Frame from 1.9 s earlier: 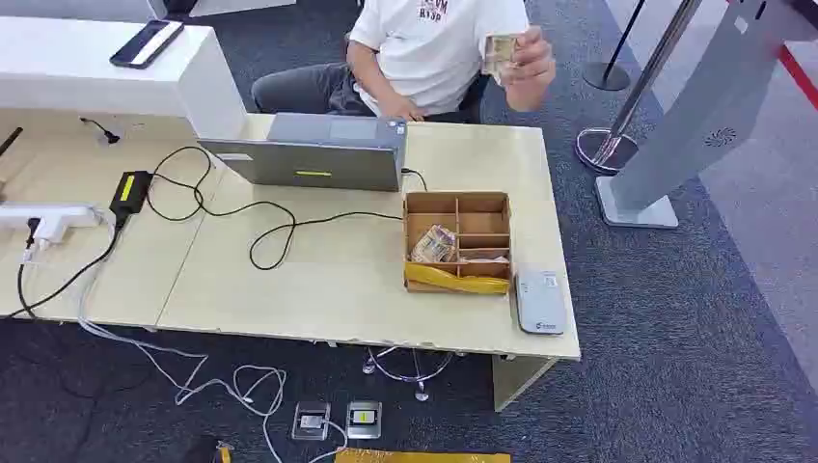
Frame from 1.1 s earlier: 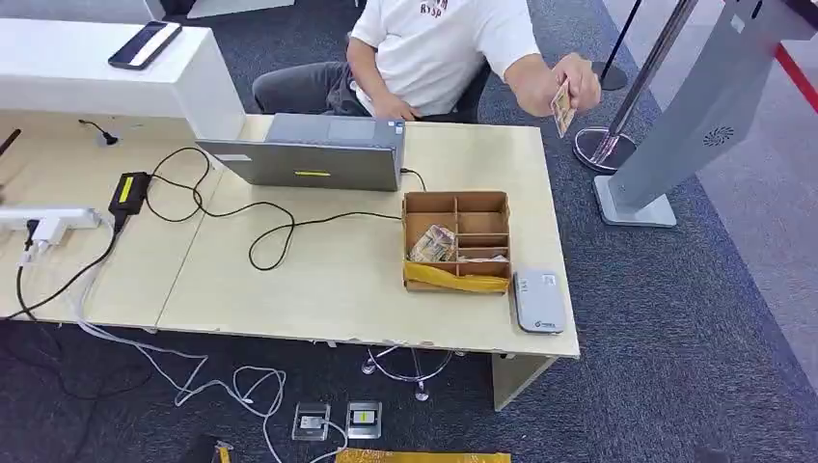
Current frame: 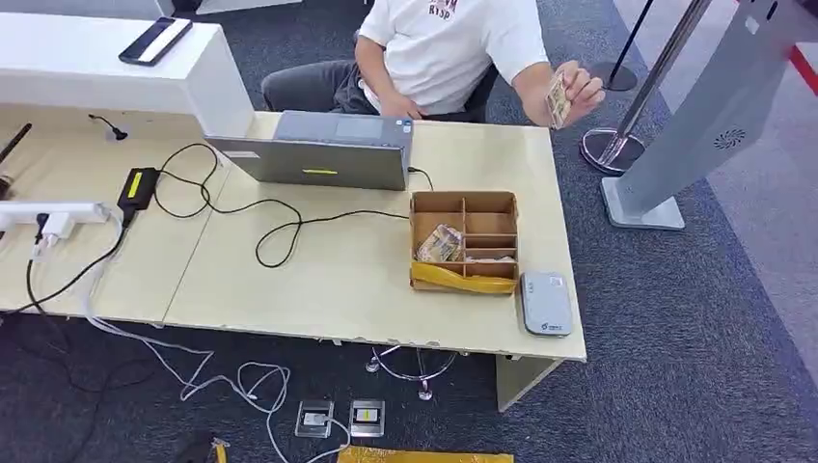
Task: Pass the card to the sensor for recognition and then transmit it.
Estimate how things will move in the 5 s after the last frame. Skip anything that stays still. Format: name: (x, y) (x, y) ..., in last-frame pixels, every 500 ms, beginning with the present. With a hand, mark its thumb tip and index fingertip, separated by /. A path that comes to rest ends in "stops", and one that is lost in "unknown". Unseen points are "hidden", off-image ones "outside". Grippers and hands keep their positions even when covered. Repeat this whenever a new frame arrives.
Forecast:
printed beige card: (557, 100) (592, 58) (579, 54) (553, 120) (538, 160) (538, 154) (537, 147) (543, 147) (587, 164) (603, 187) (605, 206)
right robot hand: outside outside (633, 90)/(661, 15) (579, 137)/(596, 61) (545, 166)/(552, 94) (544, 158)/(543, 116) (550, 146)/(541, 138) (553, 148)/(546, 141) (597, 166)/(589, 157) (612, 191)/(606, 183) (612, 210)/(607, 201)
human hand on the right: (553, 83)/(567, 78) (576, 41)/(587, 28) (552, 43)/(565, 38) (528, 110)/(539, 110) (512, 151)/(521, 154) (508, 152)/(516, 154) (441, 118)/(435, 120) (391, 104)/(380, 109) (389, 98)/(377, 106) (392, 101)/(383, 110) (394, 102)/(385, 111)
human hand on the left: (421, 110)/(417, 119) (418, 110)/(415, 119) (417, 109)/(413, 118) (415, 109)/(412, 118) (414, 109)/(411, 118) (413, 109)/(410, 118) (413, 109)/(410, 118) (392, 105)/(385, 116) (390, 105)/(382, 115) (328, 100)/(316, 111) (307, 100)/(294, 109)

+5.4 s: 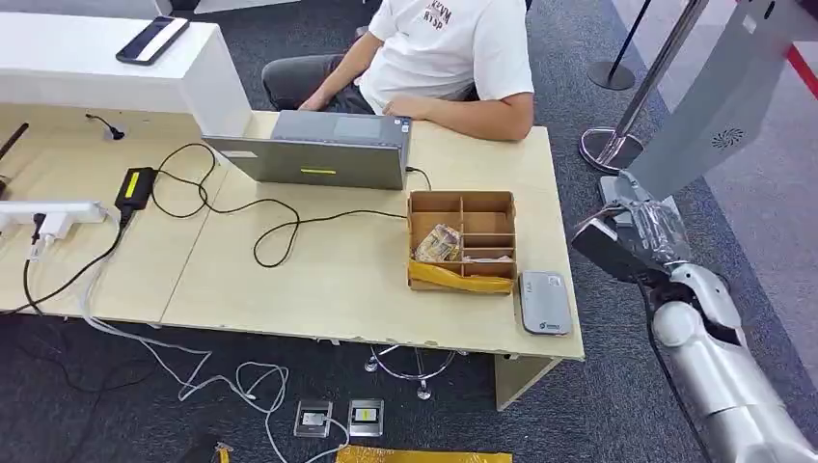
printed beige card: (598, 217) (577, 245) (565, 263) (560, 272) (557, 277) (553, 283) (552, 285) (552, 285) (549, 288) (548, 289) (559, 247)
right robot hand: (605, 221)/(601, 212) (582, 248)/(576, 240) (570, 264)/(564, 256) (565, 272)/(559, 265) (562, 278)/(557, 270) (557, 284)/(552, 277) (554, 287)/(549, 280) (553, 287)/(548, 280) (551, 289)/(545, 282) (551, 290)/(544, 283) (562, 248)/(556, 239)
human hand on the right: (394, 102)/(385, 111) (395, 102)/(385, 111) (395, 102)/(385, 111) (391, 69)/(385, 76) (416, 145)/(437, 163) (421, 180)/(446, 194) (423, 192)/(442, 200) (421, 177)/(443, 186) (466, 129)/(460, 147) (477, 113)/(459, 128) (495, 113)/(477, 136)

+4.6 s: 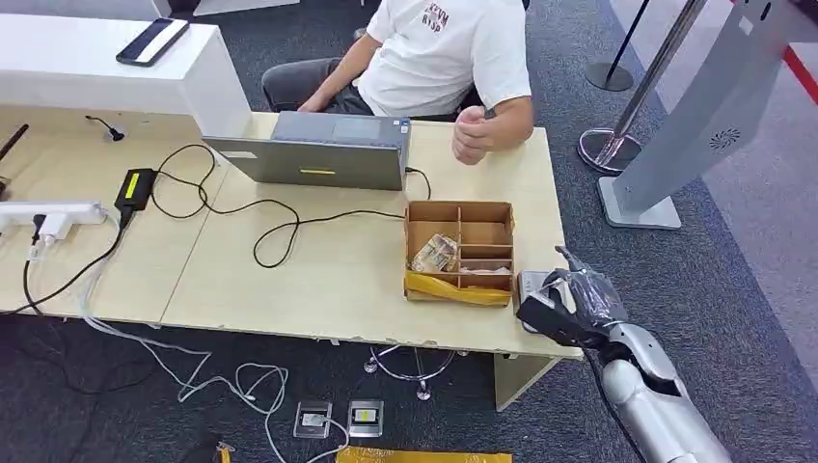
printed beige card: (548, 289) (562, 237) (575, 185) (575, 138) (525, 113) (478, 92) (432, 73) (408, 66) (412, 77) (433, 90) (442, 111)
right robot hand: (551, 290)/(544, 283) (565, 237)/(559, 228) (578, 183)/(573, 173) (580, 136)/(574, 124) (533, 111)/(524, 99) (521, 116)/(513, 86) (525, 135)/(521, 78) (527, 134)/(536, 60) (515, 152)/(542, 74) (492, 239)/(511, 165) (489, 303)/(501, 228)
human hand on the right: (476, 111)/(458, 125) (500, 114)/(482, 139) (525, 116)/(506, 153) (541, 115)/(522, 158) (524, 102)/(507, 132) (487, 88)/(471, 109) (439, 73)/(425, 89) (415, 65)/(400, 78) (407, 76)/(393, 86) (401, 92)/(390, 100) (403, 96)/(392, 104)
human hand on the left: (311, 102)/(298, 111) (311, 102)/(298, 111) (311, 101)/(298, 110) (311, 101)/(298, 110) (312, 101)/(299, 110) (311, 101)/(299, 110) (311, 101)/(298, 110) (365, 57)/(364, 80) (416, 52)/(418, 77) (436, 79)/(437, 97) (449, 101)/(451, 118)

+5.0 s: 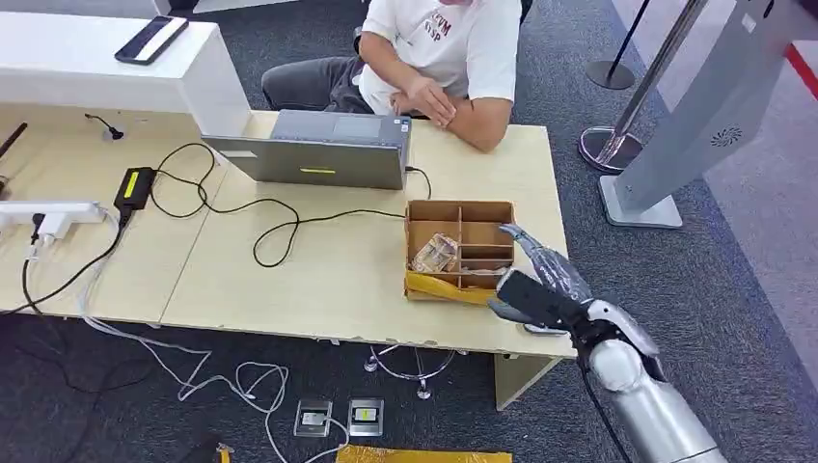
printed beige card: (442, 111) (446, 111) (447, 116) (447, 120) (412, 77) (402, 71) (348, 89) (319, 97) hidden hidden hidden
small pale card: (486, 271) (486, 271) (486, 271) (486, 271) (486, 271) (486, 271) (486, 271) (486, 272) (485, 282) (484, 284) (508, 225)
right robot hand: (489, 303)/(501, 228) (501, 292)/(518, 221) (492, 295)/(498, 220) (483, 298)/(479, 219) (477, 307)/(474, 231) (478, 308)/(476, 237) (480, 309)/(479, 241) (485, 300)/(477, 264) (486, 291)/(479, 278) (486, 289)/(479, 280) (510, 229)/(501, 220)
human hand on the right: (403, 96)/(392, 104) (403, 96)/(392, 104) (402, 97)/(392, 104) (401, 97)/(391, 104) (399, 97)/(389, 105) (401, 97)/(391, 105) (401, 97)/(391, 106) (401, 97)/(391, 108) (401, 97)/(391, 109) (396, 56)/(388, 65) (426, 27)/(418, 38)
human hand on the left: (449, 101)/(451, 118) (451, 104)/(450, 119) (452, 109)/(451, 124) (454, 114)/(452, 129) (412, 65)/(423, 83) (403, 63)/(416, 79) (337, 84)/(344, 97) (300, 92)/(308, 104) stops

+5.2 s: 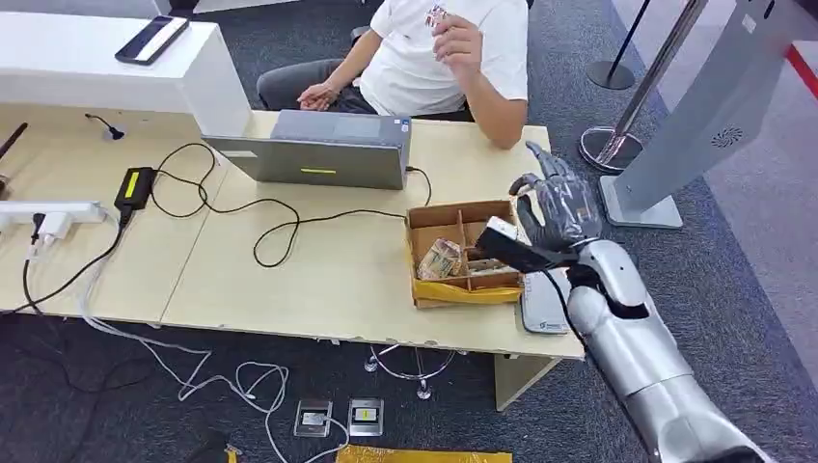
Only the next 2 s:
small pale card: (520, 196) (548, 126) (563, 88) (559, 101) (555, 118)
right robot hand: (523, 200)/(513, 191) (555, 132)/(542, 123) (570, 96)/(556, 85) (563, 109)/(554, 97) (559, 125)/(550, 113)
human hand on the right: (442, 18)/(433, 29) (532, 60)/(513, 82) (561, 70)/(543, 103) (555, 87)/(541, 111) (551, 105)/(536, 124)

